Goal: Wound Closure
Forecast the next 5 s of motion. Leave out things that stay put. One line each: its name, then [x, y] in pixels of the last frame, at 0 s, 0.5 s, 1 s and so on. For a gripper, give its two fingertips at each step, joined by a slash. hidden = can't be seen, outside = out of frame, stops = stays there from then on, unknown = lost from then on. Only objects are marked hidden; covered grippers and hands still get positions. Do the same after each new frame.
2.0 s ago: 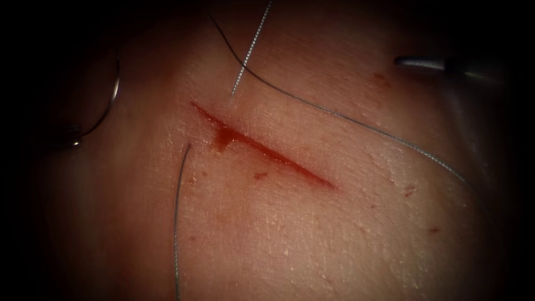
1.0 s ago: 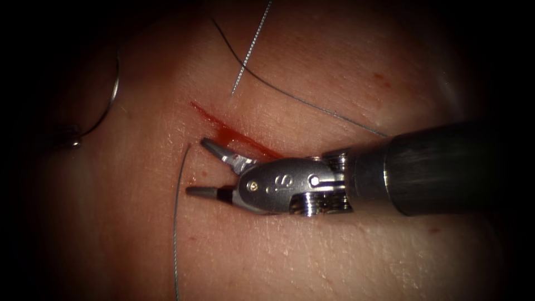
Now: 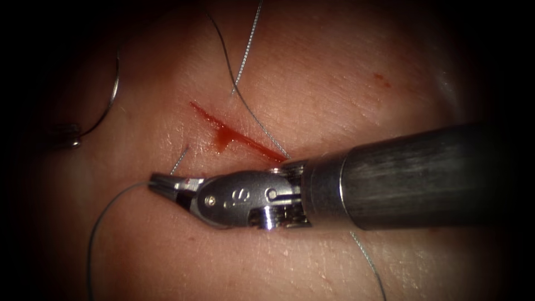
grey braided suture thread: [224, 154] [227, 153] [231, 152] [220, 151] [204, 144] [197, 141] [197, 147] [198, 152] stops
right gripper: [152, 176]/[150, 185] [163, 202]/[159, 235] [174, 228]/[168, 284] [202, 165]/[193, 216] [164, 146]/[158, 180] [149, 167]/[147, 178] [132, 197]/[129, 208] [116, 225]/[113, 236] [102, 248]/[100, 260] [105, 243]/[102, 260] [135, 198]/[128, 227]

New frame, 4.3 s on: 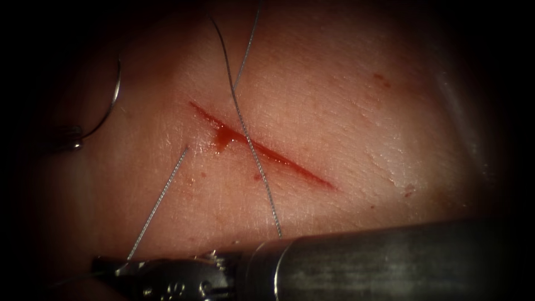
grey braided suture thread: [200, 156] [200, 155] [201, 154] [198, 149] [191, 144] [191, 148] [193, 152] [197, 155] [204, 156] [201, 154] [195, 149]
right gripper: [94, 261]/[91, 273] [123, 216]/[117, 240] [152, 171]/[144, 208] [171, 141]/[163, 176] [148, 170]/[146, 180] [128, 196]/[125, 207] [109, 222]/[107, 234] [87, 247]/[86, 271] [102, 263]/[101, 300] [163, 205]/[156, 254] [164, 158]/[156, 209]

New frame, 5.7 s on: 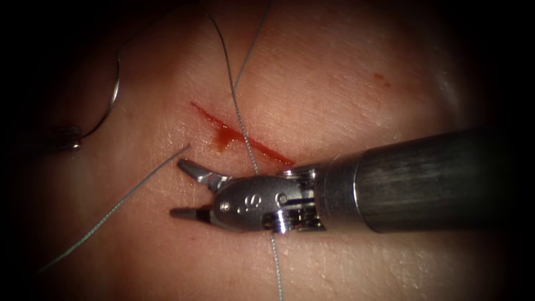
grey braided suture thread: [194, 150] [191, 146] [189, 142] [189, 146] [189, 150] [189, 154] [191, 155] [194, 153] [195, 153] [187, 153] [183, 151]
right gripper: [179, 162]/[171, 213] [167, 157]/[161, 188] [155, 152]/[151, 163] [122, 182]/[120, 193] [97, 209]/[94, 221] [75, 237]/[73, 250] [94, 244]/[91, 268] [161, 223]/[154, 271] [200, 168]/[191, 219] [178, 137]/[167, 186] [150, 152]/[142, 191]

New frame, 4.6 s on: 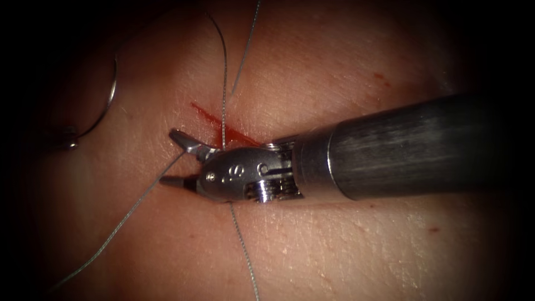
grey braided suture thread: [186, 153] [183, 151] [179, 149] [176, 146] [178, 151] [179, 155] [181, 156] stops
right gripper: [171, 132]/[160, 181] [145, 157]/[137, 193] [120, 181]/[115, 206] [94, 206]/[92, 218] [74, 229]/[72, 242] [54, 253]/[52, 266] [62, 259]/[59, 282] [116, 224]/[111, 272] [167, 184]/[158, 237] [226, 114]/[204, 161] [250, 68]/[226, 103]

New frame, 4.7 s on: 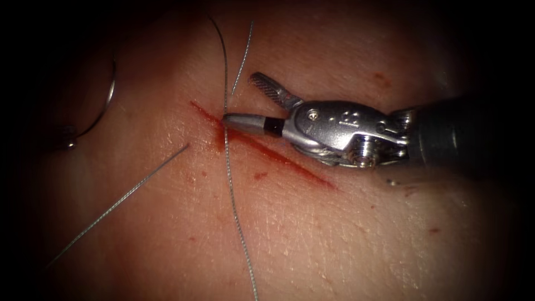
curved suture needle: [104, 104] [104, 103] [103, 103] [103, 103] [98, 106] [104, 145] [203, 108] [327, 86] [385, 74] [377, 80] [361, 88]
grey braided suture thread: [183, 154] [184, 154] [185, 155] [186, 156] [186, 152] [202, 147] [227, 147] [257, 152] [279, 153] [288, 154] [293, 156]
left gripper: [75, 131]/[75, 145] [74, 131]/[74, 144] [74, 131]/[74, 144] [73, 131]/[73, 143] [66, 136]/[66, 148] [48, 188]/[47, 202] [148, 155]/[146, 176] [295, 130]/[295, 148] [367, 109]/[367, 123] [333, 71]/[328, 131] [259, 51]/[246, 161]
right gripper: [252, 77]/[223, 120] [248, 62]/[227, 92] [244, 46]/[232, 64] [240, 31]/[236, 37] [277, 21]/[255, 49] [395, 39]/[387, 50] [422, 46]/[419, 52] [423, 47]/[420, 53] [432, 50]/[429, 55] [439, 56]/[436, 61] [441, 62]/[438, 67]

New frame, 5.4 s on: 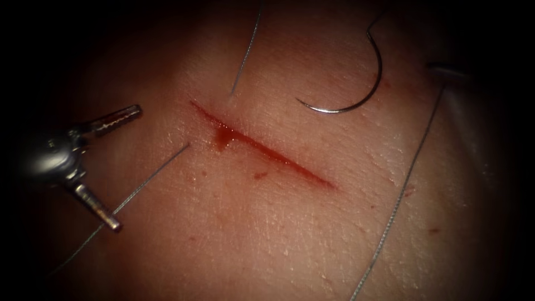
left gripper: [140, 109]/[119, 228] [121, 160]/[108, 233] [101, 211]/[98, 238] [121, 210]/[122, 218] [148, 185]/[151, 193] [156, 177]/[158, 185] [134, 147]/[144, 198] [106, 111]/[125, 217] [50, 155]/[66, 258] [62, 199]/[71, 281] [63, 234]/[65, 273]
right gripper: [429, 64]/[426, 69] [371, 83]/[357, 116] [312, 103]/[287, 163] [250, 123]/[231, 194] [207, 117]/[204, 178] [173, 121]/[179, 174] [174, 124]/[179, 158] [184, 125]/[185, 137] [213, 118]/[214, 130] [217, 112]/[217, 124] [218, 115]/[219, 126]

